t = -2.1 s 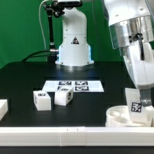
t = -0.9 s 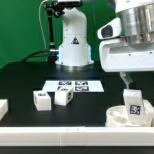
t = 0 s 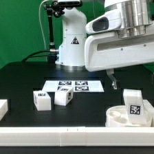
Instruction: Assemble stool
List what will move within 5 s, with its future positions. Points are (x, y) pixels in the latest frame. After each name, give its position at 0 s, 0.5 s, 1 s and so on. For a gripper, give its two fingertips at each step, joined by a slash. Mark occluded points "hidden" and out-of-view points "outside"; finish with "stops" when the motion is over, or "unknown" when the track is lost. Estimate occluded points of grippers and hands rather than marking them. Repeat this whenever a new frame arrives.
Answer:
white stool leg: (135, 107) (135, 107) (135, 107) (135, 107) (135, 107) (134, 108) (135, 108) (138, 108) (140, 108) (142, 108) (144, 109)
gripper: (120, 88)/(151, 83) (121, 92)/(143, 86) (125, 94)/(138, 88) (136, 103)/(138, 95) (136, 103)/(138, 97) (135, 102)/(139, 98) (132, 101)/(143, 99) (133, 100)/(150, 99) (133, 99)/(151, 100) (134, 99)/(151, 100) (137, 98)/(148, 101)

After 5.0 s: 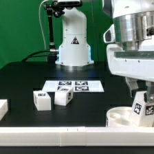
gripper: (137, 98)/(148, 101) (144, 98)/(147, 102) (147, 90)/outside (147, 88)/outside (142, 89)/outside (141, 91)/outside (142, 93)/outside (143, 95)/outside (146, 100)/(150, 92) (142, 106)/(140, 98) (141, 105)/(140, 100)

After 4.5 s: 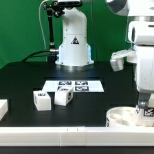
white stool leg: (146, 109) (144, 109) (143, 110) (141, 110) (139, 110) (132, 110) (126, 110) (123, 109) stops
gripper: (142, 106)/(140, 98) (141, 105)/(140, 100) (134, 104)/(140, 100) (131, 103)/(142, 100) (129, 102)/(144, 101) (124, 102)/(141, 104) (118, 101)/(139, 104) (79, 85)/(108, 86) (76, 88)/(104, 89) (65, 87)/(92, 89) (48, 88)/(73, 89)

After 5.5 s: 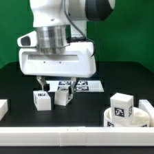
white stool leg: (42, 100) (42, 100) (42, 100) (42, 100) (43, 100) (43, 100) (41, 100) (38, 101) stops
gripper: (47, 91)/(69, 93) (50, 91)/(71, 92) (51, 89)/(72, 91) (52, 89)/(72, 91) (53, 91)/(72, 93) (55, 93)/(75, 95) (59, 94)/(70, 95) (63, 97)/(64, 97) (65, 96)/(65, 96) (62, 95)/(80, 94) (62, 97)/(83, 89)

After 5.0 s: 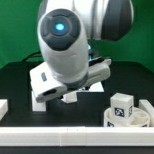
white stool leg: (67, 95) (67, 95) (67, 95) (67, 95) (67, 95) (67, 95) (67, 95) (67, 95) (68, 95) (70, 93) (76, 85)
gripper: (62, 97)/(83, 89) (61, 98)/(82, 91) (63, 96)/(86, 90) (62, 96)/(84, 91) (61, 97)/(83, 91) (59, 100)/(80, 95) (61, 100)/(82, 97) (61, 100)/(82, 97) (60, 100)/(81, 96) (65, 99)/(75, 97) (71, 90)/(82, 88)

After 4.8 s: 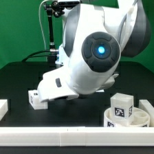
white stool leg: (70, 92) (79, 84) (85, 81) (94, 85) (101, 84) (108, 82) (124, 82) (147, 84) (144, 88) (144, 92) (143, 96)
gripper: (66, 96)/(77, 93) (74, 83)/(87, 81) (77, 85)/(89, 83) (90, 85)/(104, 83) (89, 86)/(103, 84) (97, 69)/(113, 67) (118, 65)/(134, 62) (139, 71)/outside (137, 77)/(153, 75) (138, 81)/outside (136, 84)/(152, 82)

